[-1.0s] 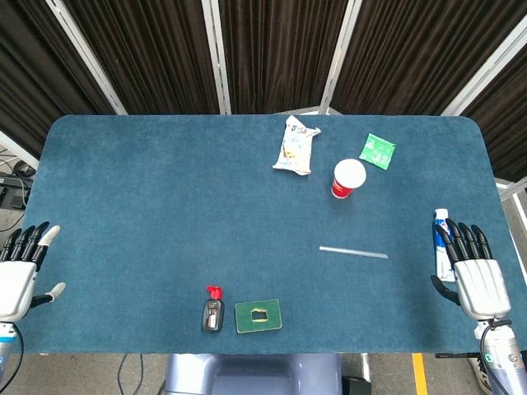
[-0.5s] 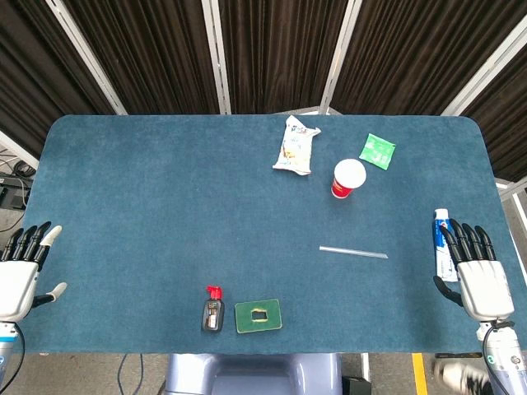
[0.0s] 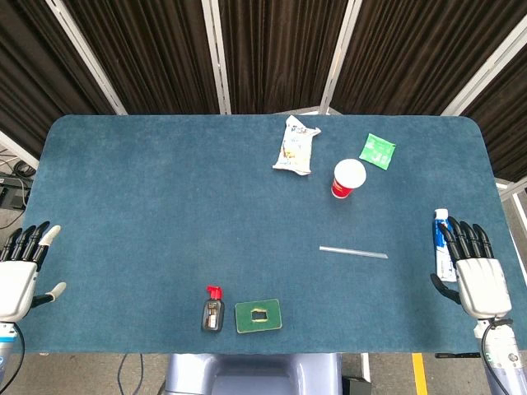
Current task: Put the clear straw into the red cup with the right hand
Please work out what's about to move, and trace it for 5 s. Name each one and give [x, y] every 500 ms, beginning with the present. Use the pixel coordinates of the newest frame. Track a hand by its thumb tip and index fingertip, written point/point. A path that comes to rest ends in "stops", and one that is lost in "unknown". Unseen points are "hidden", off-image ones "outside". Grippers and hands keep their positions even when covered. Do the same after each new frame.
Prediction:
clear straw: [353, 252] [353, 252] [353, 252] [353, 252] [353, 252] [353, 252] [354, 252] [348, 248] [349, 212] [370, 147] [373, 130]
right hand: [431, 275]/[440, 224] [384, 263]/[381, 234] [351, 257]/[348, 239] [352, 253]/[350, 239] [351, 253]/[349, 245] [350, 253]/[349, 248] [352, 253]/[352, 248] [347, 251]/[345, 244] [345, 215]/[346, 206] [366, 150]/[370, 143] [369, 133]/[374, 128]

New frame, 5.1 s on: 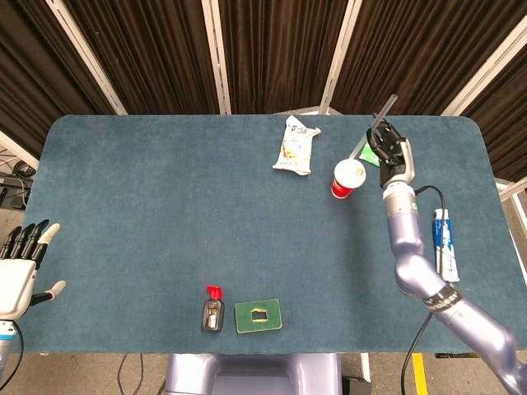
clear straw: [373, 128] [378, 135] [379, 141] [378, 141] [380, 143] [378, 142] [377, 141] [377, 143] [373, 154] [360, 173] [358, 175]
right hand: [369, 132]/[375, 127] [373, 139]/[379, 134] [374, 146]/[380, 140] [373, 145]/[379, 140] [375, 148]/[382, 143] [372, 148]/[379, 143] [372, 145]/[379, 140] [373, 147]/[379, 142] [370, 155]/[376, 148] [365, 159]/[372, 145] [369, 161]/[382, 140]

